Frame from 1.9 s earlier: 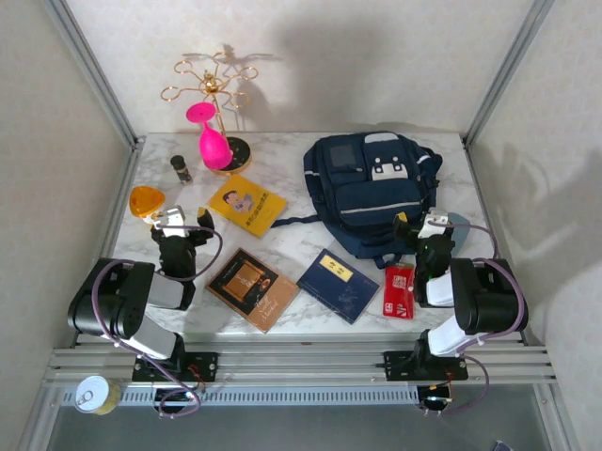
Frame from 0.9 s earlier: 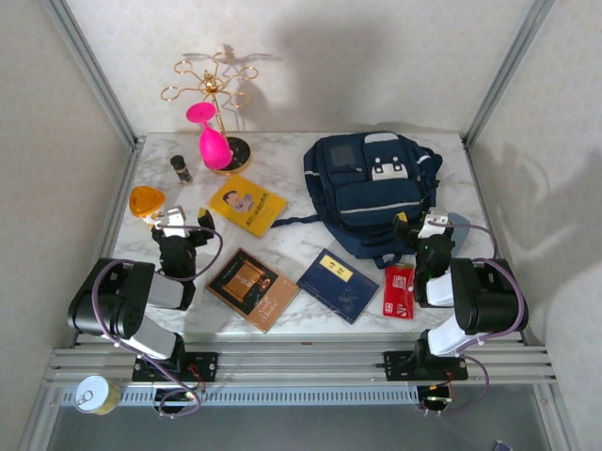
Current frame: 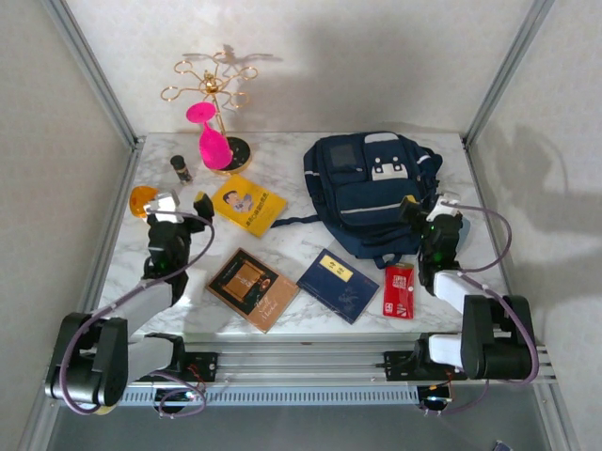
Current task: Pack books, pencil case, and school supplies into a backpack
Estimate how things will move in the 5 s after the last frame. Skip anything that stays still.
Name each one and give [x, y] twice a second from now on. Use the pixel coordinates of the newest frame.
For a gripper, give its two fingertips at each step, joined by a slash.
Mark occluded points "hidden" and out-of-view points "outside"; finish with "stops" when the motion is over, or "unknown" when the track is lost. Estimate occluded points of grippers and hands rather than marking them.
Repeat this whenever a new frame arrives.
navy backpack: [372, 194] [372, 194] [372, 194] [369, 192] [360, 188] [354, 186] [354, 186] [354, 186] [344, 184] stops
yellow book: [246, 205] [246, 205] [246, 205] [246, 205] [246, 205] [246, 205] [246, 205] [246, 205] [236, 201] stops
left gripper: [153, 195]/[200, 193] [171, 193]/[210, 189] [191, 195]/[227, 195] [220, 197]/[253, 200] [246, 198]/[273, 204] [261, 199]/[286, 207] [301, 201]/[325, 210] [318, 205]/[337, 212] [305, 201]/[320, 207] [311, 203]/[325, 208] [323, 201]/[335, 206]
right gripper: [407, 196]/[450, 199] [406, 200]/[435, 197] [396, 212]/[420, 202] [380, 215]/[399, 204] [349, 213]/[367, 204] [342, 200]/[359, 199] [371, 204]/[381, 198] [362, 207]/[372, 202] [345, 210]/[353, 205] [369, 198]/[378, 194] [376, 198]/[384, 194]

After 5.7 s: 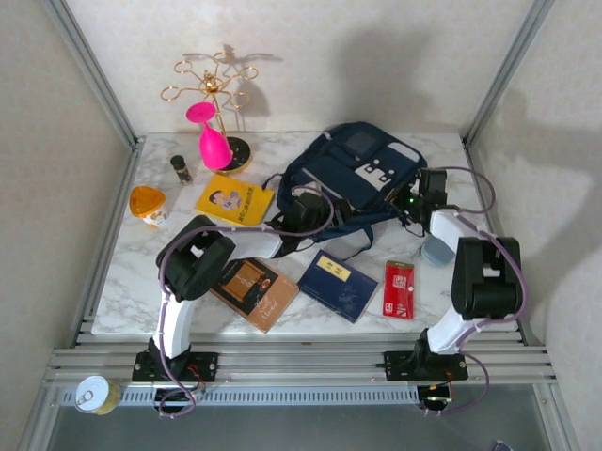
navy backpack: [351, 179] [364, 179] [357, 181] [354, 183] stops
left gripper: [340, 199]/[350, 204] [311, 182]/[320, 186] [330, 221]/[340, 227] [364, 236]/[371, 245] [373, 221]/[379, 227] [364, 224]/[370, 230] [358, 225]/[364, 230] [355, 223]/[360, 228] [350, 222]/[356, 226] [343, 222]/[348, 226] [333, 221]/[338, 225]
right gripper: [387, 197]/[392, 195] [378, 203]/[383, 209] [374, 204]/[380, 212] [373, 202]/[379, 213] [373, 203]/[380, 216] [374, 204]/[382, 219] [373, 206]/[384, 225] [368, 209]/[385, 233] [364, 211]/[384, 237] [358, 208]/[371, 225] [364, 197]/[375, 209]

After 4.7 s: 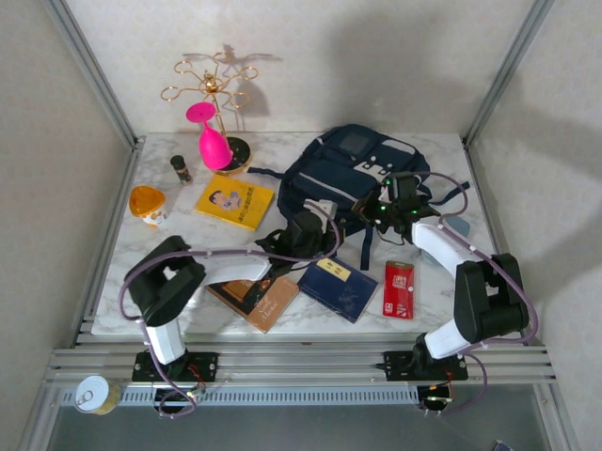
navy backpack: [351, 180] [352, 183] [354, 181] [349, 183] [342, 189] stops
left gripper: [340, 222]/[344, 226] [329, 219]/[333, 224] [330, 220]/[335, 225] [329, 222]/[333, 227] [310, 218]/[313, 223] [303, 215]/[306, 220] [303, 215]/[306, 220] [298, 210]/[301, 214] [290, 200]/[293, 205] [264, 192]/[278, 202] [236, 260]/[250, 275]
right gripper: [355, 207]/[365, 220] [371, 188]/[382, 197] [354, 202]/[364, 213] [344, 217]/[353, 228] [370, 209]/[380, 220] [347, 209]/[352, 220] [318, 220]/[323, 232] [315, 224]/[322, 234] [316, 222]/[323, 231] [310, 218]/[316, 232] [282, 259]/[287, 273]

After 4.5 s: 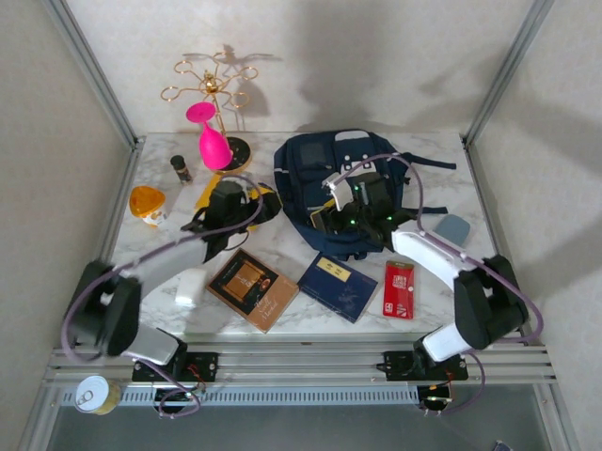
brown and black book: [253, 289] [253, 289] [254, 288] [256, 286] [258, 285] [258, 283] [257, 283] [258, 281] [266, 249] [275, 218] [289, 206]
left gripper: [266, 187]/[280, 197] [238, 256]/[252, 270] [230, 275]/[242, 288] [232, 277]/[241, 288] [234, 275]/[242, 285] [235, 272]/[243, 284] [235, 272]/[243, 284] [241, 269]/[246, 282] [254, 247]/[255, 257] [267, 226]/[264, 232] [281, 216]/[278, 221]
right gripper: [311, 215]/[318, 229] [284, 256]/[289, 270] [273, 267]/[278, 282] [266, 271]/[271, 285] [262, 265]/[266, 280] [259, 260]/[264, 275] [265, 260]/[269, 276] [273, 259]/[276, 272] [284, 236]/[289, 247] [295, 212]/[303, 222] [303, 208]/[313, 218]

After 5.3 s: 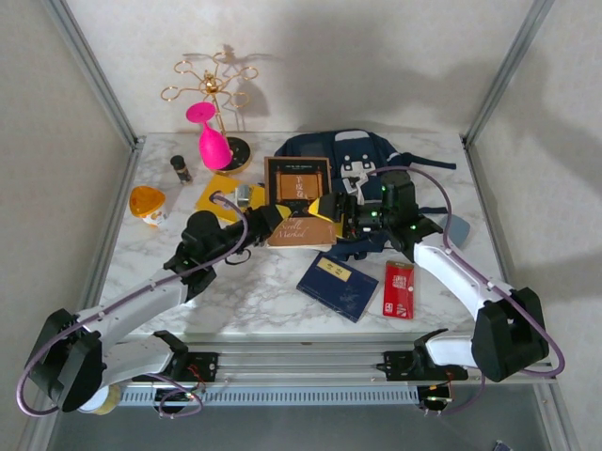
brown and black book: [300, 202] [298, 199] [315, 194] [408, 187] [430, 194] [427, 197] [422, 200] [400, 207] [345, 216] [335, 193] [334, 188]
left gripper: [291, 210]/[287, 216] [289, 208]/[286, 214] [300, 203]/[295, 213] [335, 210]/[332, 224] [360, 229]/[350, 240] [358, 233]/[352, 238] [353, 213]/[348, 218] [349, 191]/[344, 195] [343, 168]/[338, 172] [332, 163]/[327, 166] [330, 165]/[325, 169]
right gripper: [309, 209]/[319, 218] [321, 212]/[330, 223] [336, 207]/[344, 216] [412, 196]/[417, 203] [429, 202]/[434, 209] [427, 206]/[432, 213] [425, 210]/[430, 216] [407, 216]/[412, 222] [358, 220]/[364, 226] [343, 194]/[348, 199] [340, 201]/[344, 209]

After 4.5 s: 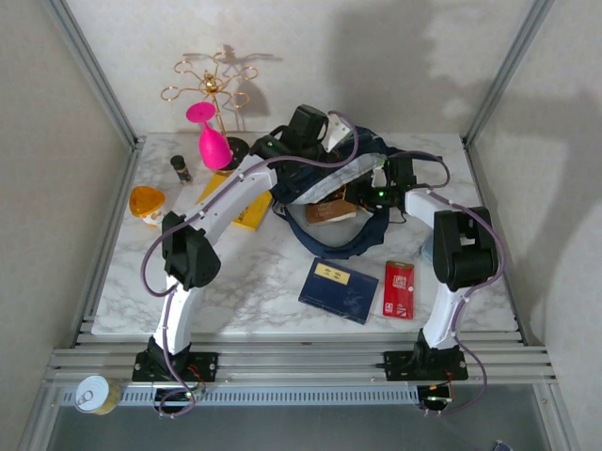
brown and black book: [335, 193] [334, 188] [332, 183] [331, 179] hidden hidden hidden hidden hidden hidden hidden
yellow book: [234, 201] [234, 201] [234, 201] [234, 201] [234, 201] [234, 201] [234, 201] [234, 200] [234, 198] [231, 198] [222, 198]
left gripper: [332, 163]/[327, 166] [330, 165]/[325, 169] [328, 168]/[323, 172] [316, 178]/[313, 184] [277, 210]/[281, 220] [245, 223]/[254, 235] [237, 215]/[245, 226] [243, 211]/[248, 220] [247, 212]/[250, 219] [245, 213]/[247, 220] [237, 215]/[239, 221]
right gripper: [343, 194]/[348, 199] [340, 201]/[344, 209] [336, 208]/[339, 218] [336, 223]/[337, 235] [345, 259]/[344, 272] [335, 273]/[334, 286] [311, 255]/[309, 269] [300, 241]/[298, 255] [301, 240]/[299, 255] [304, 233]/[302, 248] [311, 218]/[309, 233]

